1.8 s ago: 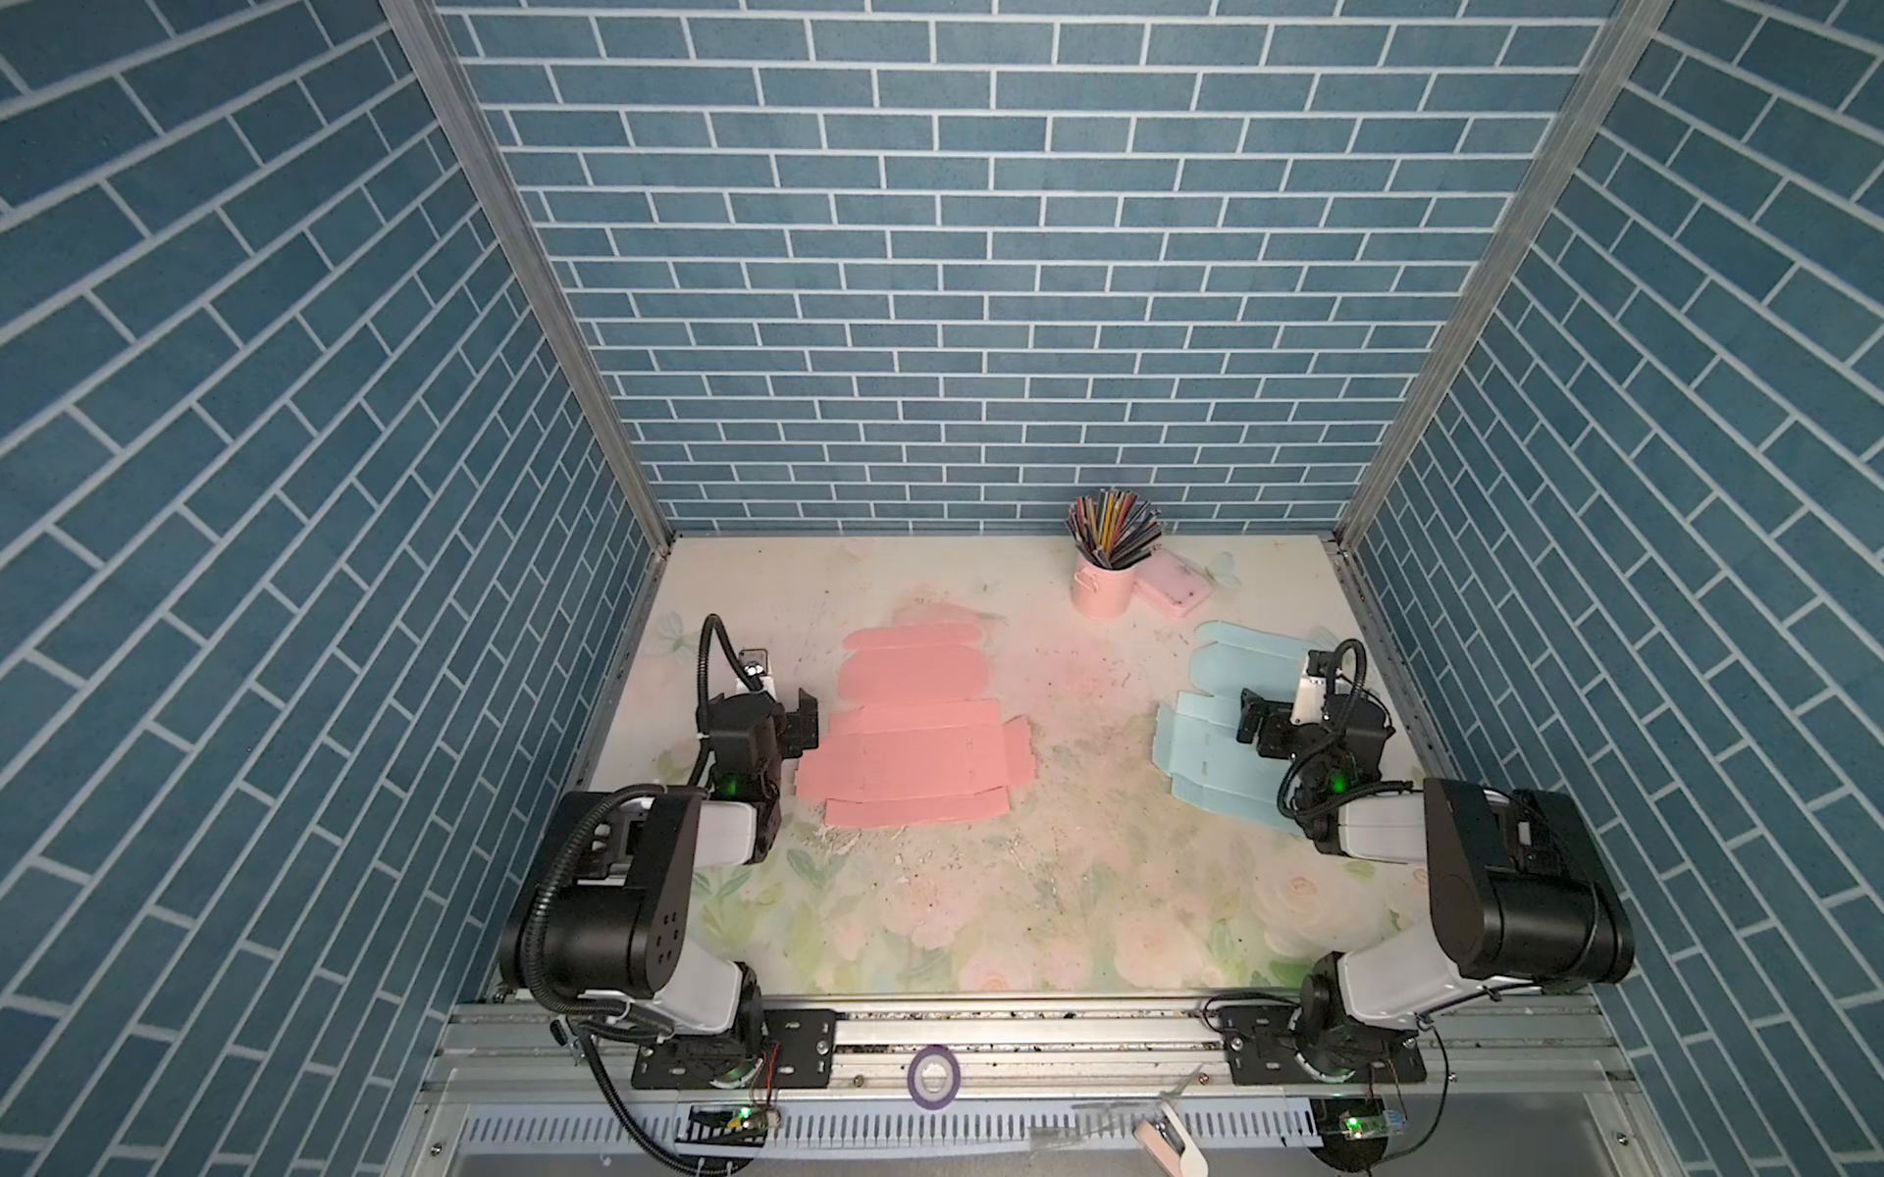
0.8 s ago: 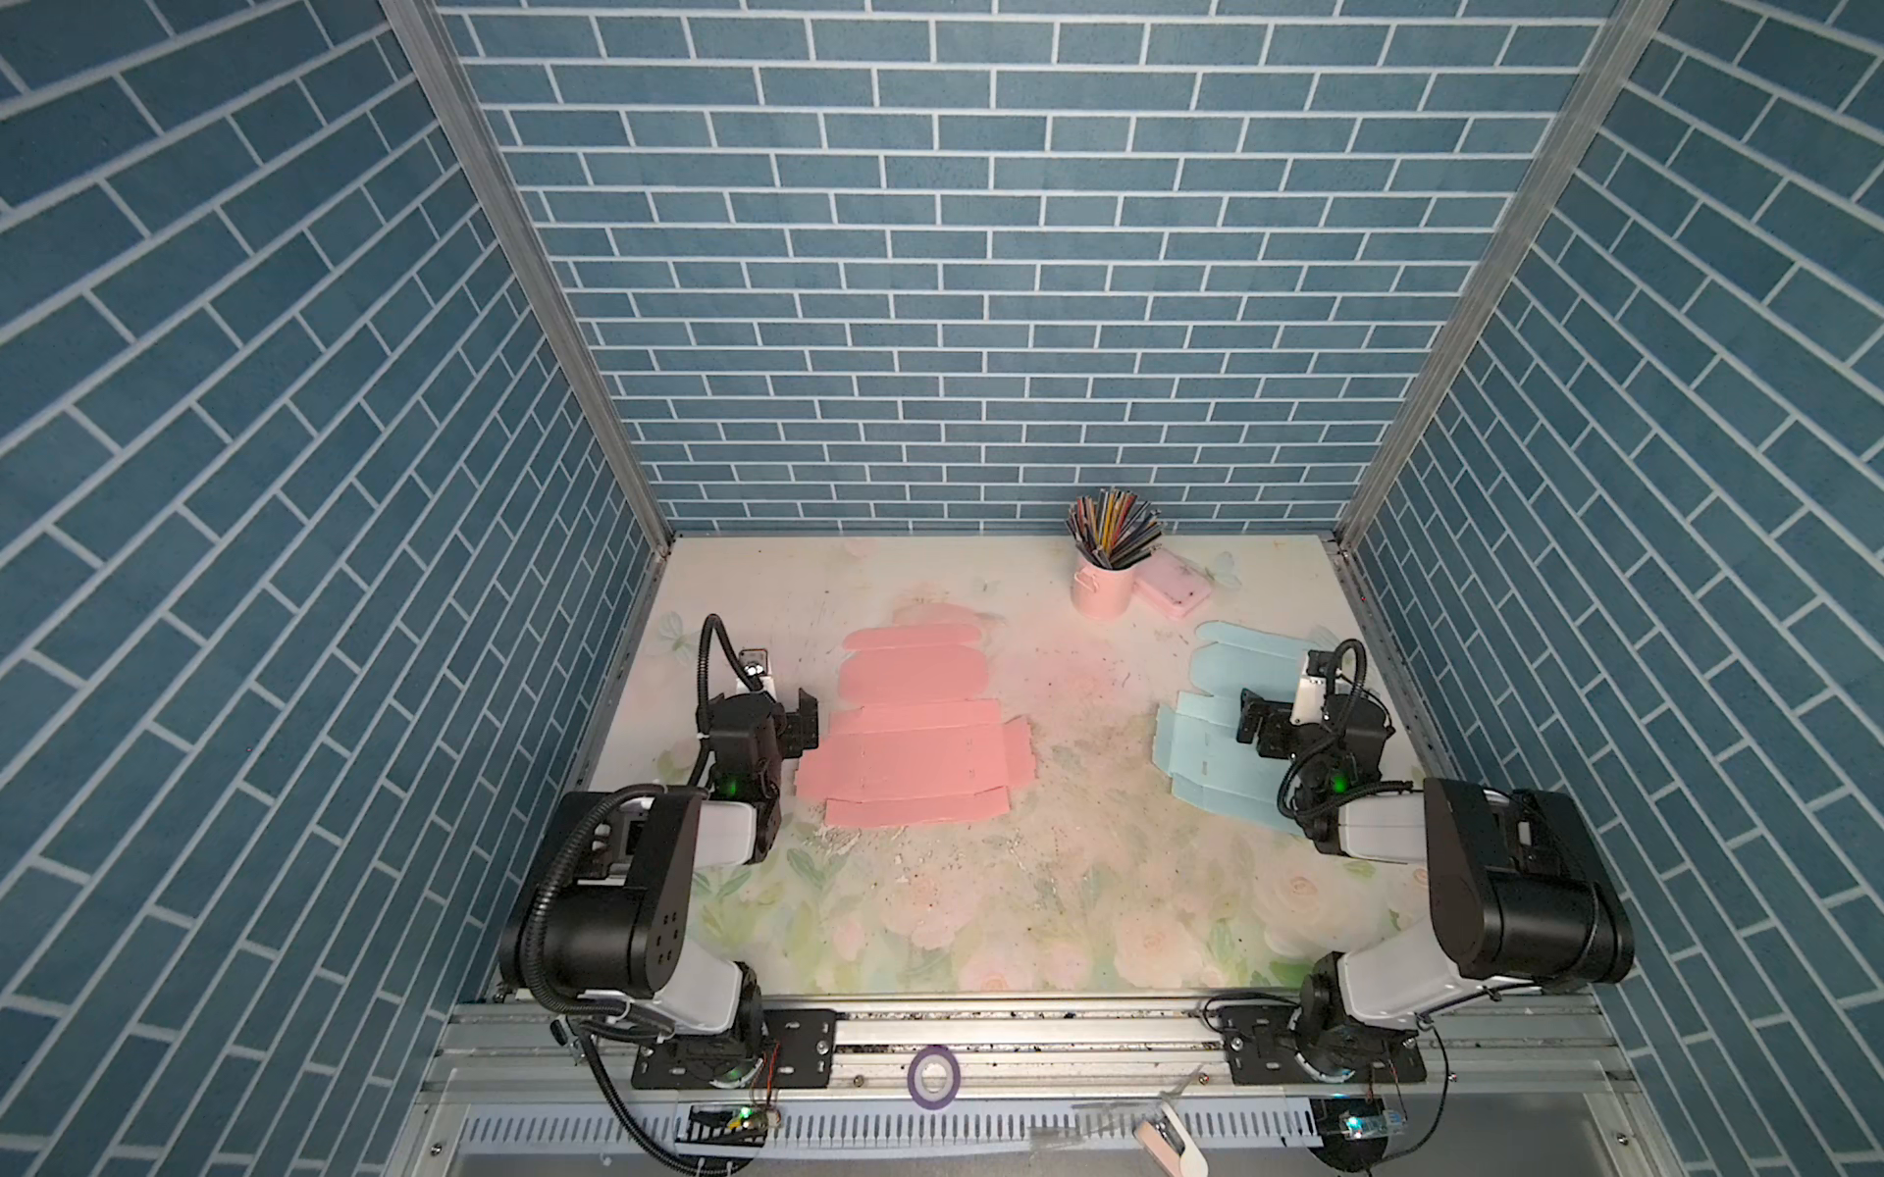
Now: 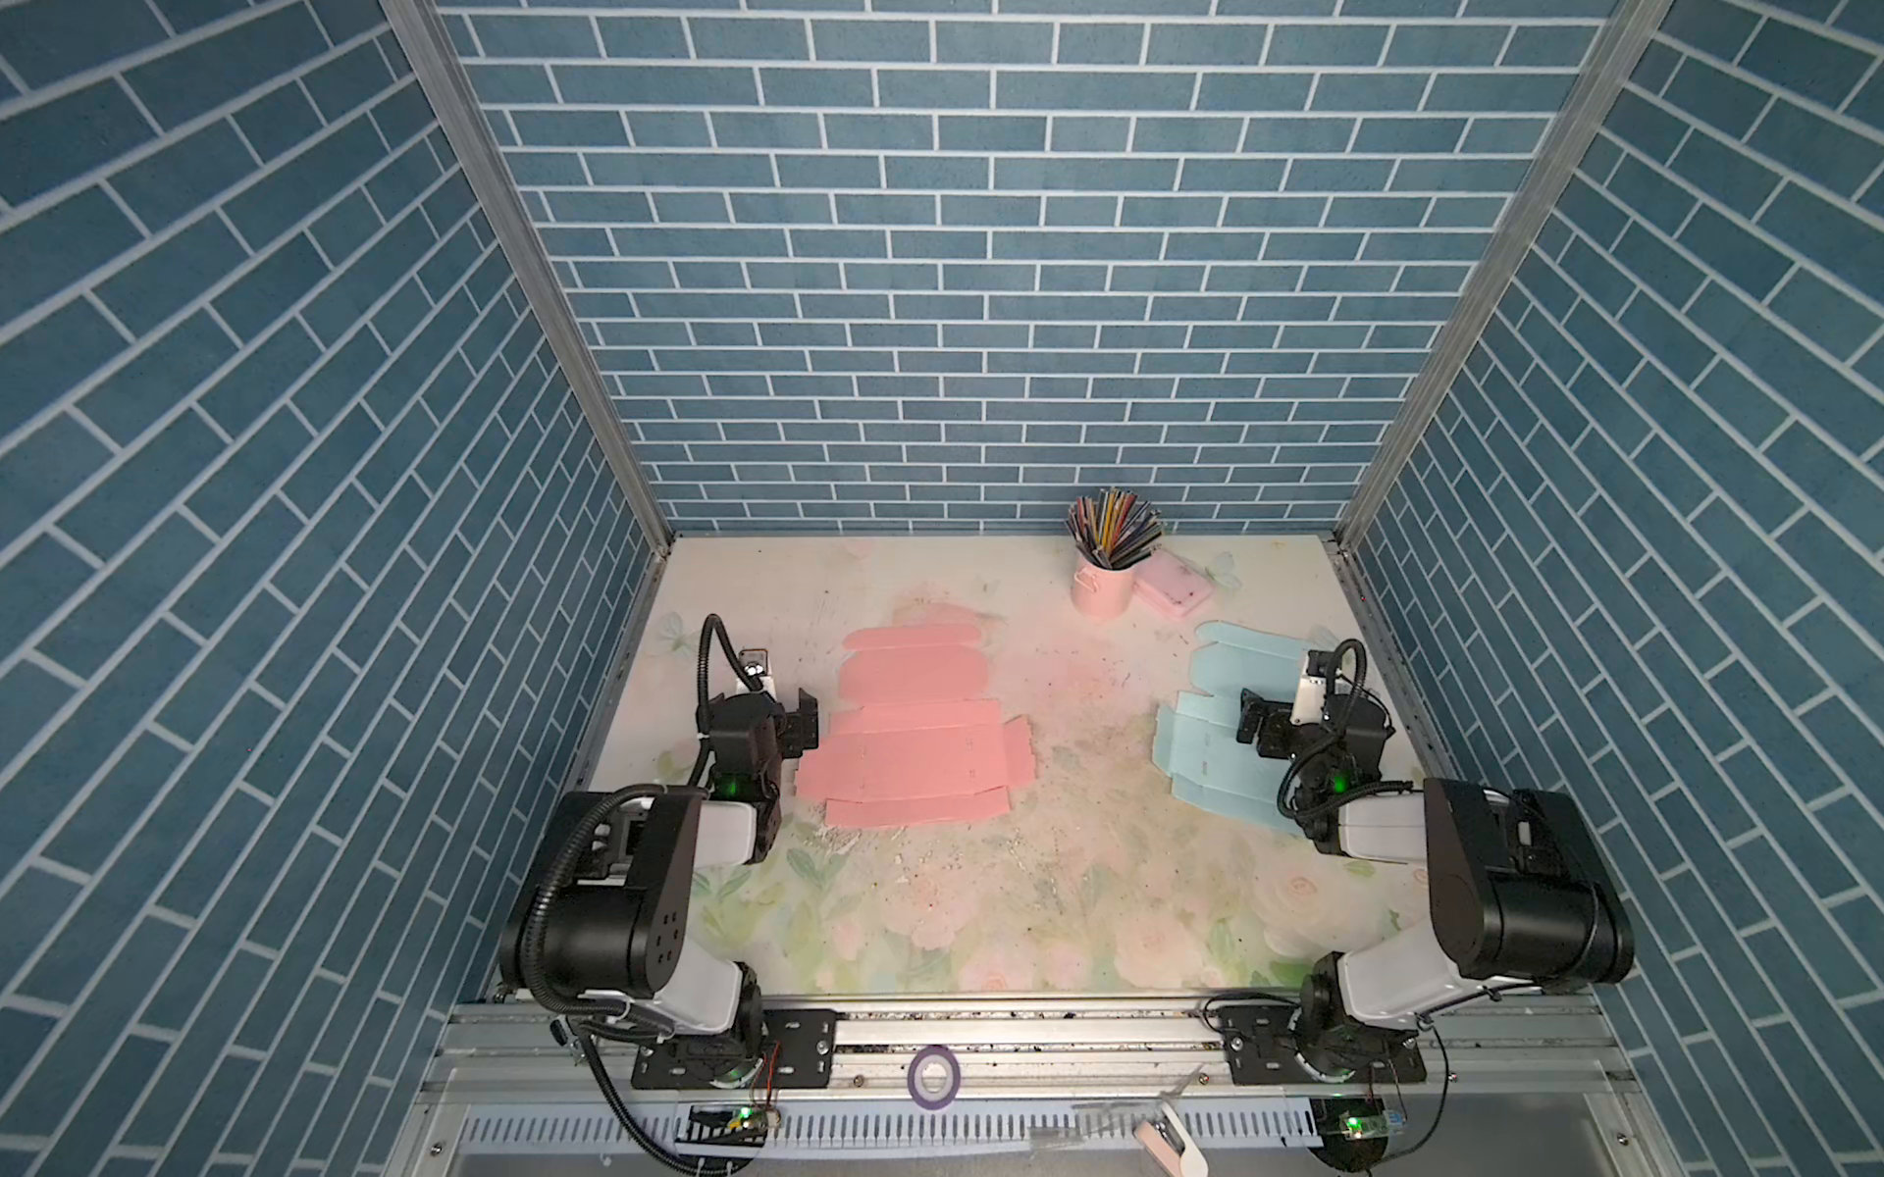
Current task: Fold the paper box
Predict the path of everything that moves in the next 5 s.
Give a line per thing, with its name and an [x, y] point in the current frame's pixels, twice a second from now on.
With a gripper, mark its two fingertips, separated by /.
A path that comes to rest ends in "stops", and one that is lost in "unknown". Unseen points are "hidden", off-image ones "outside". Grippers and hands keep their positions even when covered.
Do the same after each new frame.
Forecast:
robot's left gripper: [727, 697]/[799, 694] [727, 697]/[799, 694] [727, 697]/[799, 694] [731, 696]/[803, 694] [729, 687]/[802, 685] [705, 656]/[783, 645] [763, 704]/[835, 684] [826, 761]/[896, 753] [843, 792]/[909, 784] [870, 818]/[936, 816] [957, 851]/[1023, 859]
robot's right gripper: [1246, 693]/[1315, 700] [1246, 693]/[1315, 700] [1246, 693]/[1315, 700] [1246, 693]/[1315, 700] [1251, 686]/[1321, 693] [1267, 651]/[1340, 664] [1187, 663]/[1257, 672] [1137, 698]/[1204, 700] [1076, 749]/[1138, 744] [1071, 779]/[1133, 775] [1097, 774]/[1160, 772]

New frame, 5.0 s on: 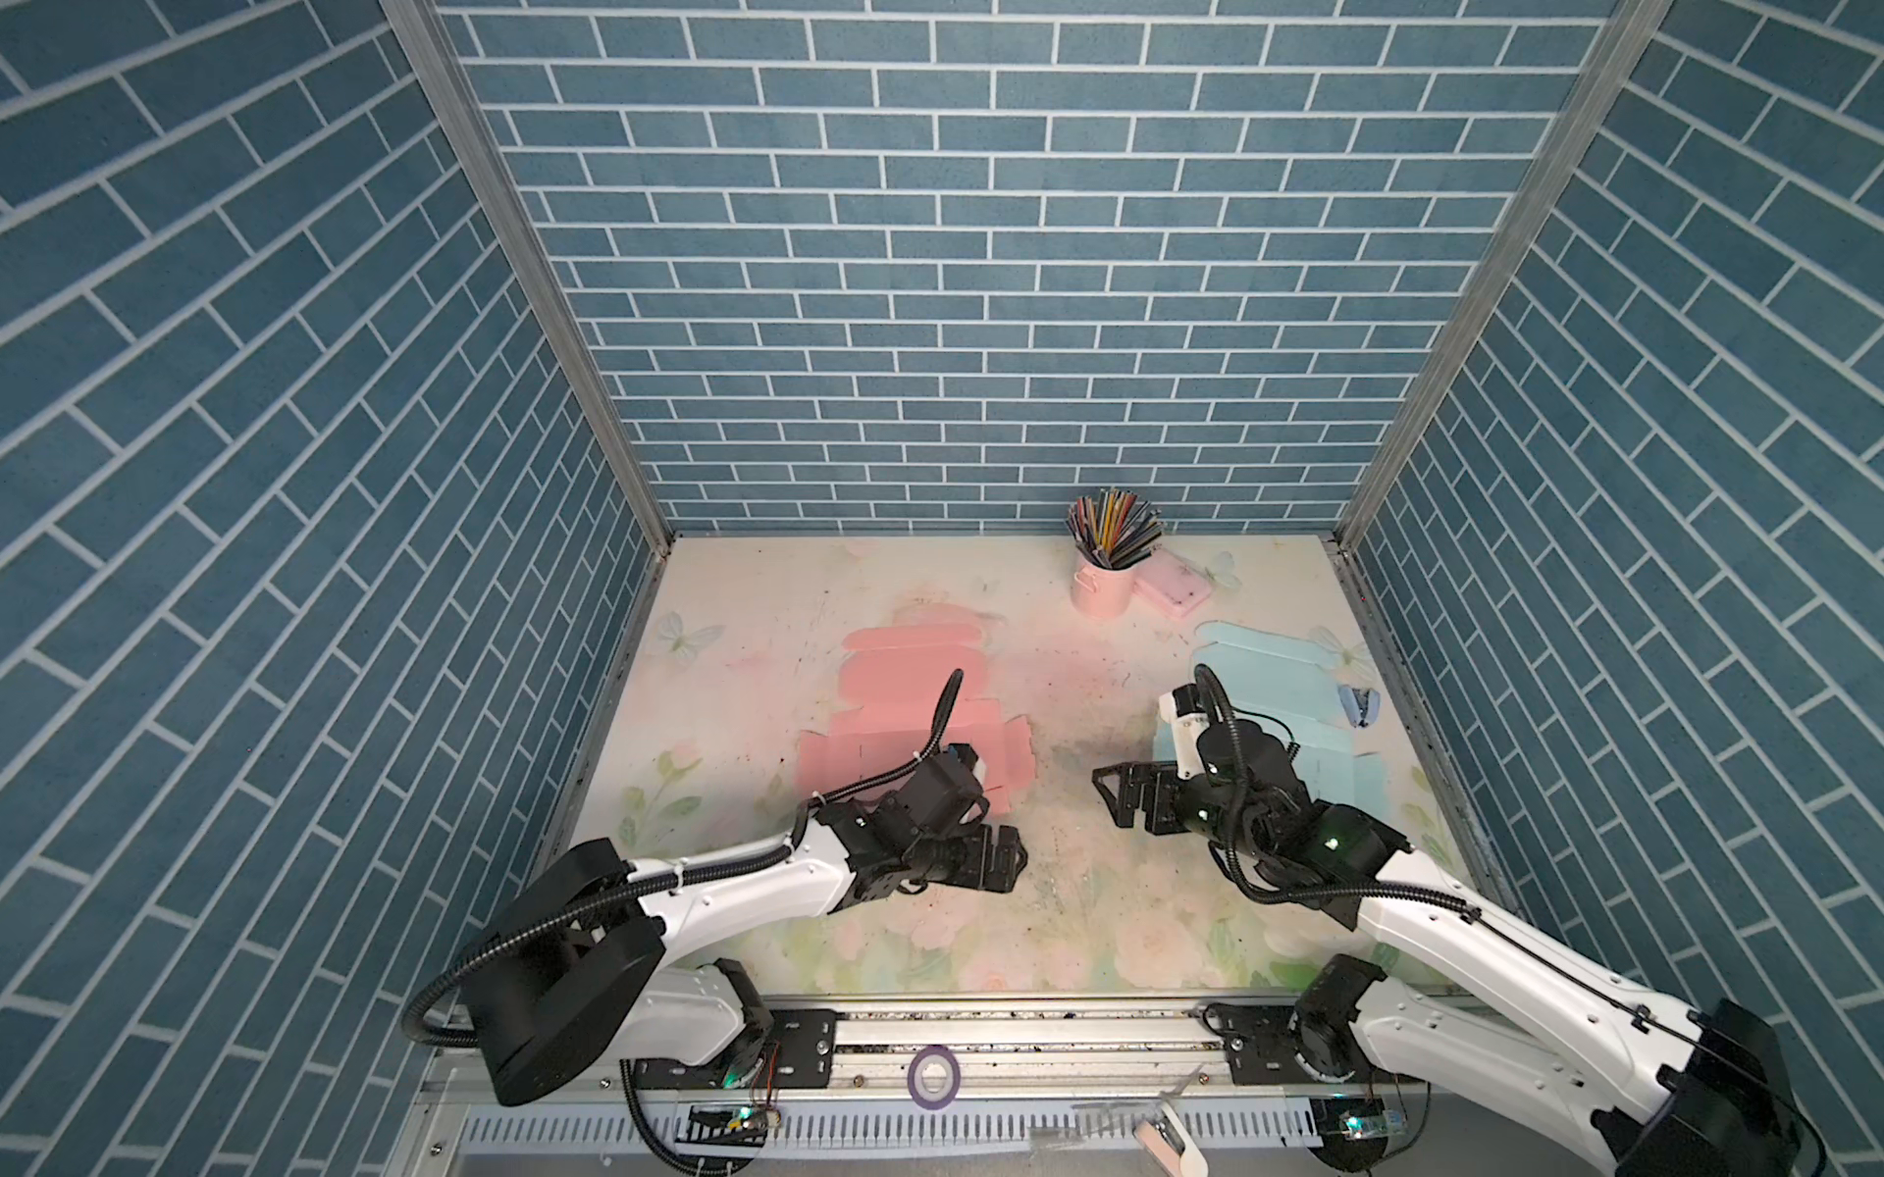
pink paper box: [915, 733] [915, 733] [915, 733] [939, 744] [963, 771] [964, 772] [979, 783] [1000, 796] [1004, 794] [1008, 802] [1013, 809]
robot's left gripper: [957, 851]/[1023, 859] [915, 737]/[979, 736] [874, 790]/[939, 788] [915, 814]/[979, 818] [976, 769]/[1037, 768] [925, 774]/[983, 771] [946, 808]/[1005, 809] [986, 839]/[1040, 838] [935, 774]/[987, 776] [934, 798]/[983, 801] [944, 841]/[993, 845]
robot's right gripper: [1097, 774]/[1160, 772] [1108, 783]/[1166, 785] [1106, 781]/[1162, 782] [1111, 771]/[1167, 772] [1126, 772]/[1181, 777] [1106, 808]/[1153, 817] [1083, 807]/[1122, 818] [1088, 793]/[1122, 807] [1099, 805]/[1129, 819] [1080, 787]/[1105, 802] [1074, 767]/[1098, 782]

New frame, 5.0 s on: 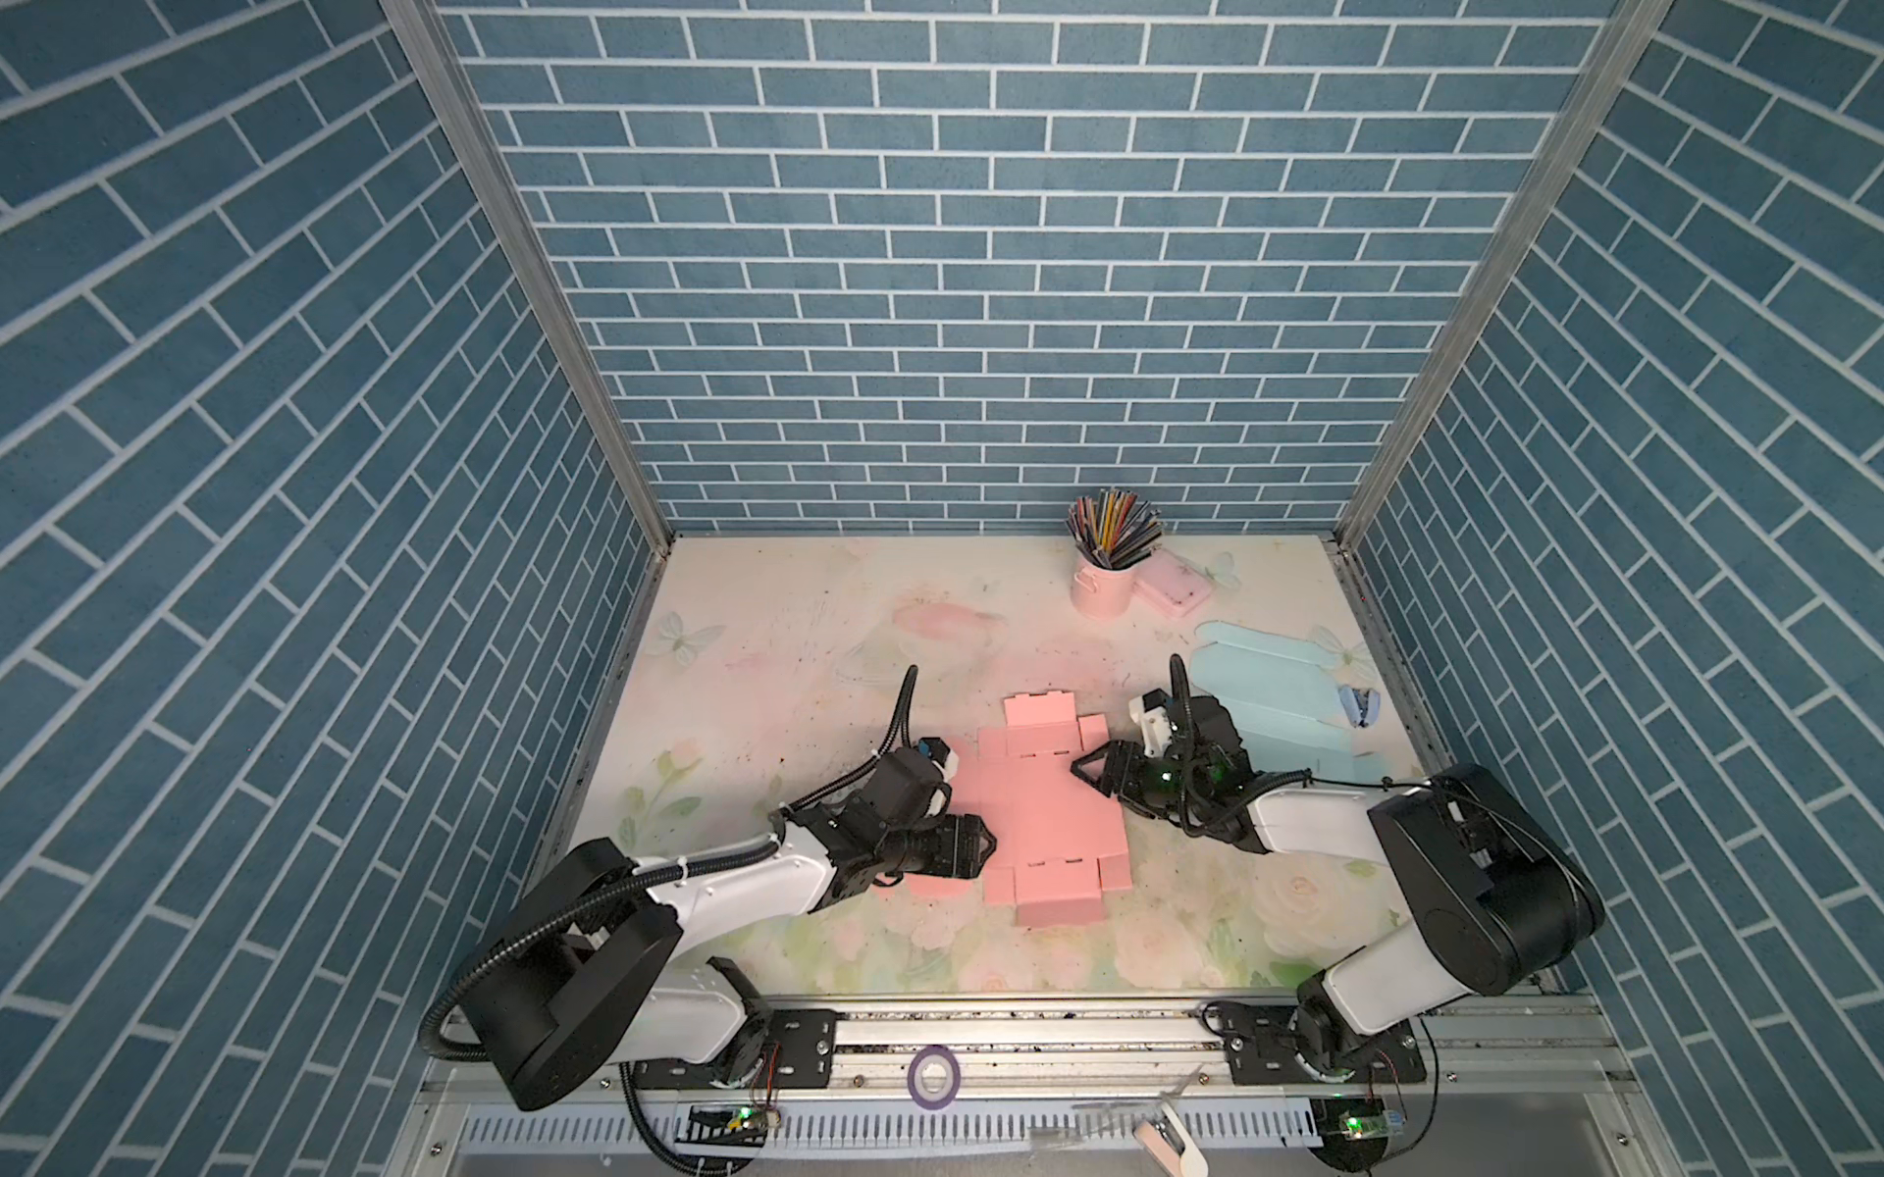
robot's left gripper: [944, 841]/[993, 845] [945, 837]/[992, 839] [946, 837]/[993, 839] [943, 841]/[990, 842] [966, 808]/[983, 810] [981, 749]/[982, 749] [1006, 676]/[1006, 675] [1023, 701]/[1024, 701] [973, 726]/[973, 726] [919, 748]/[919, 748] [953, 754]/[953, 754]
robot's right gripper: [1074, 767]/[1098, 782] [1090, 791]/[1106, 801] [1100, 797]/[1107, 802] [1110, 802]/[1113, 803] [1108, 764]/[1109, 764] [1100, 767]/[1101, 766] [1084, 754]/[1085, 753] [1082, 746]/[1083, 744] [1070, 742]/[1071, 741] stops

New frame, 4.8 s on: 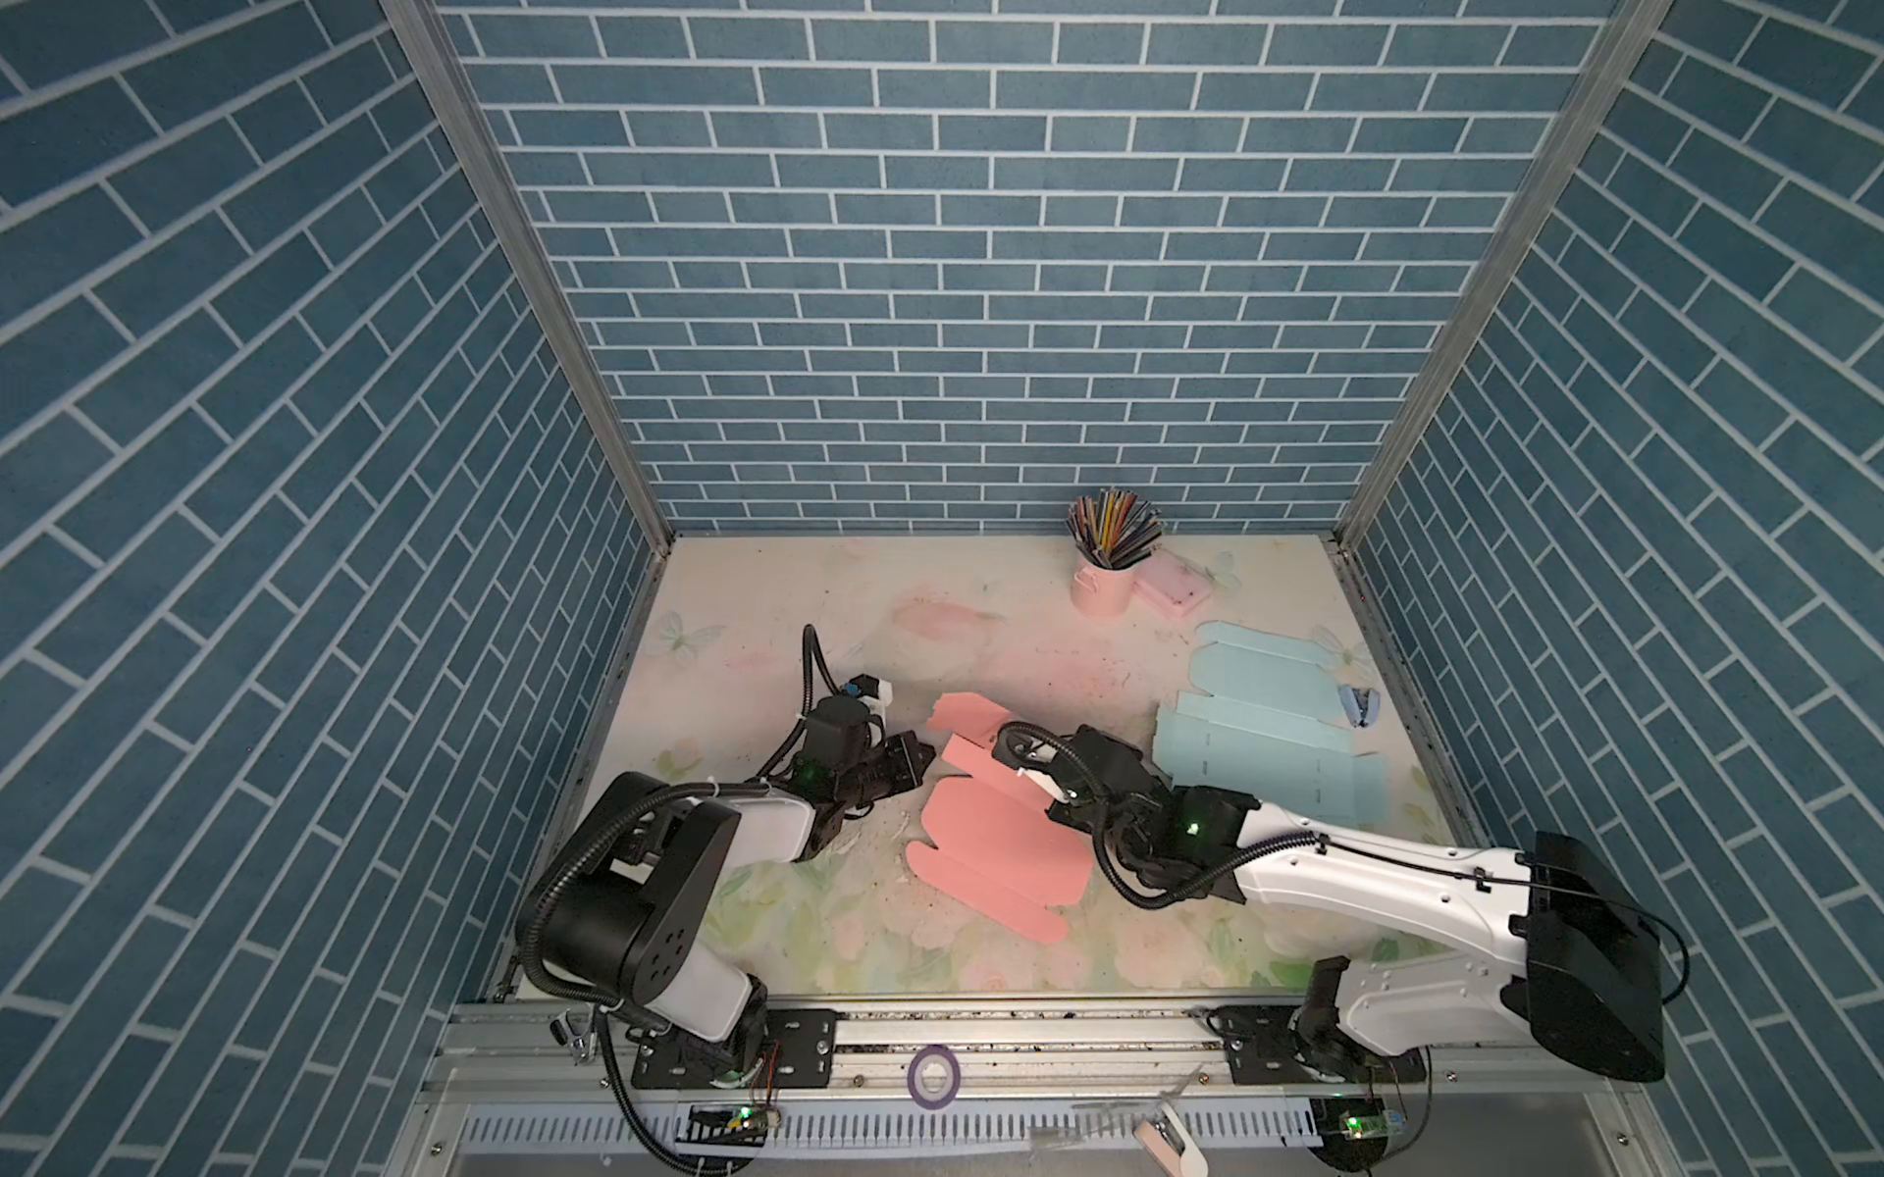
robot's left gripper: [933, 752]/[934, 752] [967, 763]/[967, 763] [980, 774]/[981, 774] [866, 724]/[866, 724] [884, 701]/[885, 700] [945, 727]/[948, 727] [942, 768]/[946, 768] [938, 798]/[949, 800] [951, 807]/[965, 813] [946, 796]/[966, 804] [956, 792]/[974, 802]
robot's right gripper: [1059, 744]/[1060, 742] [1059, 741]/[1060, 739] [1062, 749]/[1063, 748] [1042, 753]/[1042, 752] [1023, 762]/[1023, 761] [1018, 756]/[1018, 754] [1021, 752]/[1021, 751] [1016, 759]/[1017, 758] stops

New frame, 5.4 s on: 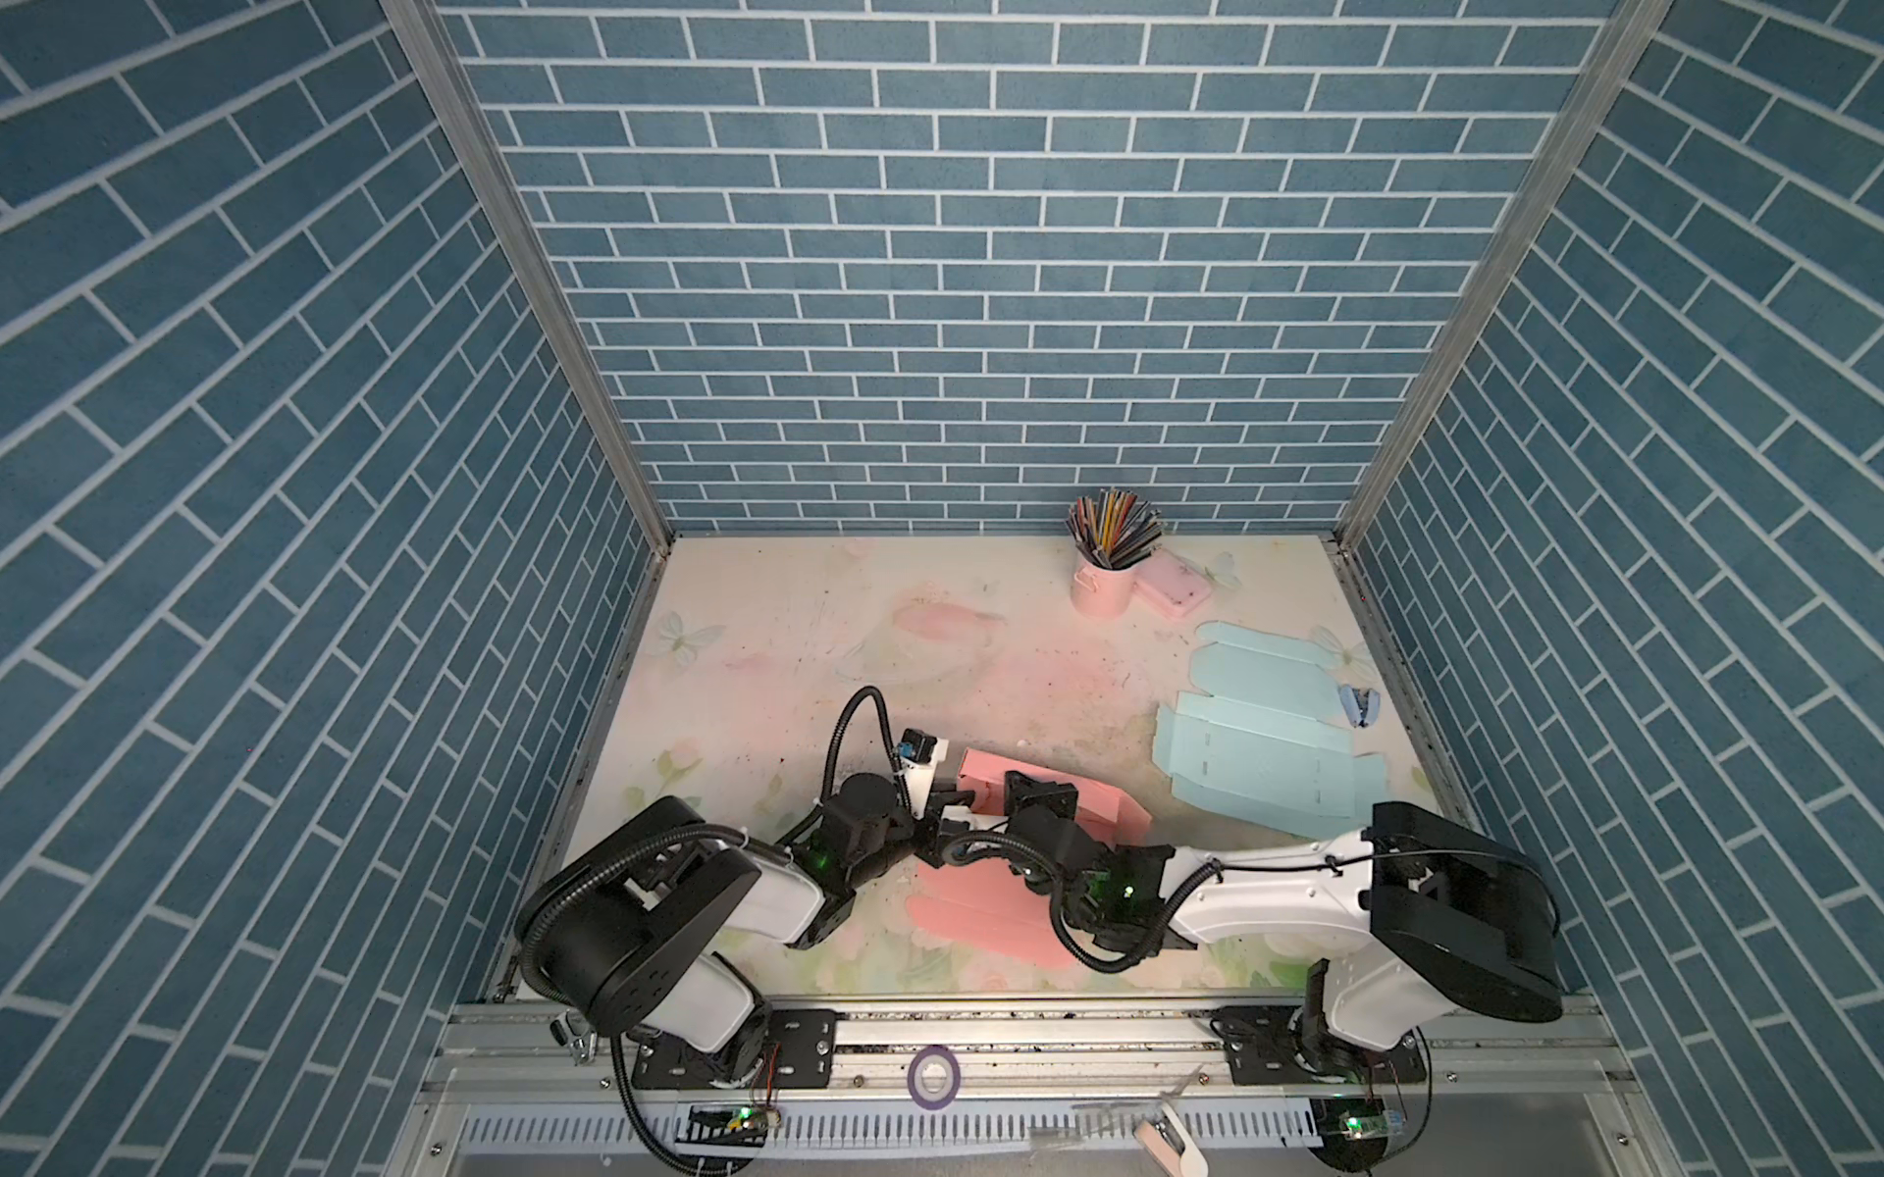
robot's right gripper: [1009, 784]/[1010, 775] [1003, 817]/[1019, 776] [1009, 743]/[1032, 718] [999, 767]/[1016, 756] stops

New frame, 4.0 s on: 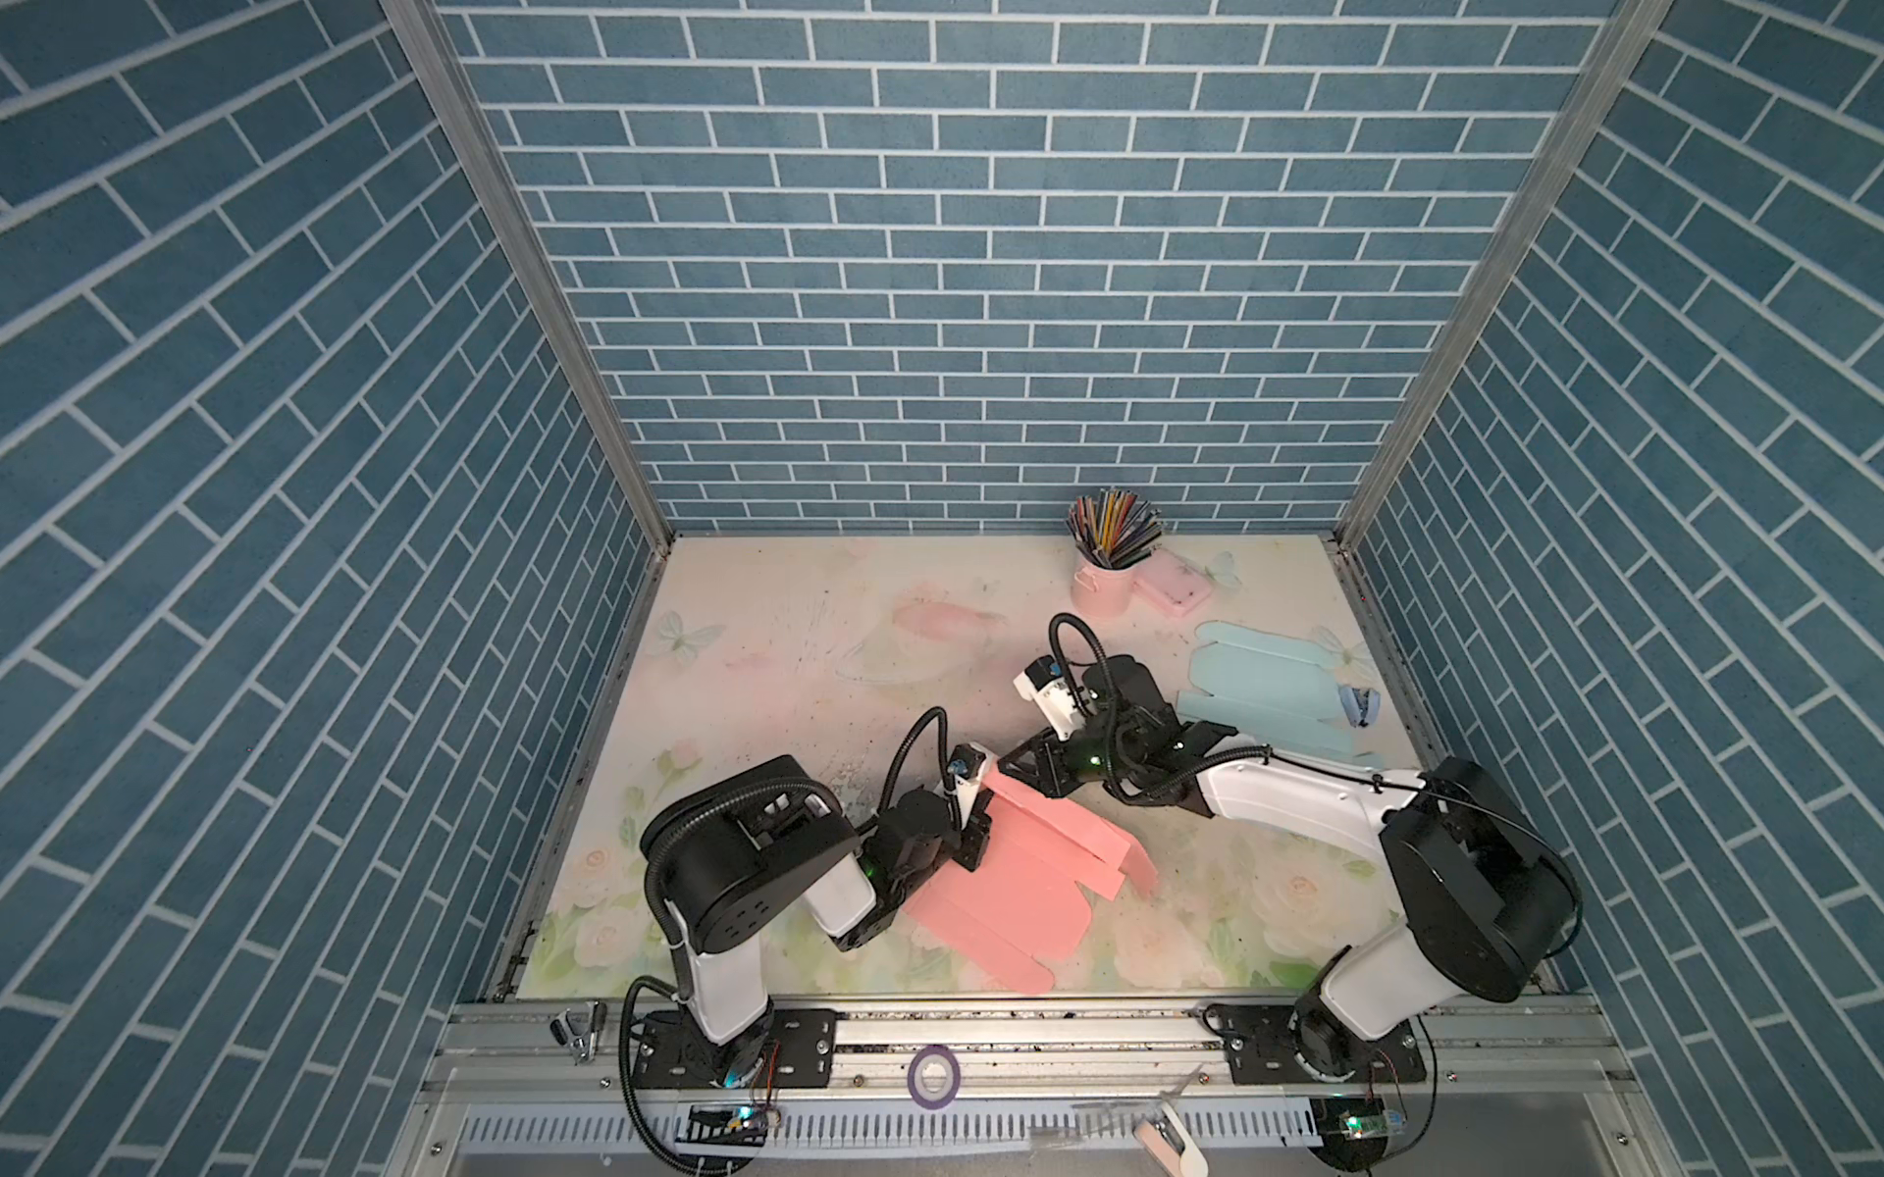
pink paper box: [1018, 868] [1018, 868] [1017, 868] [1016, 868] [1006, 822] [996, 800] [992, 800] [971, 784] [955, 773] stops
robot's left gripper: [988, 790]/[993, 793] [984, 789]/[995, 797] [985, 777]/[995, 784] [985, 780]/[988, 782] [937, 731]/[940, 732] [921, 739]/[925, 739] [921, 739]/[924, 739] [887, 729]/[890, 728] stops
robot's right gripper: [1002, 765]/[1010, 762] [1002, 763]/[1009, 760] [1004, 763]/[1011, 759] [1006, 762]/[1013, 758] [1090, 683]/[1091, 682] [1064, 716]/[1065, 715] [1041, 725]/[1042, 724] [1045, 737]/[1063, 720] [1083, 722]/[1104, 702] [1031, 725]/[1042, 699] [1009, 719]/[1023, 697]

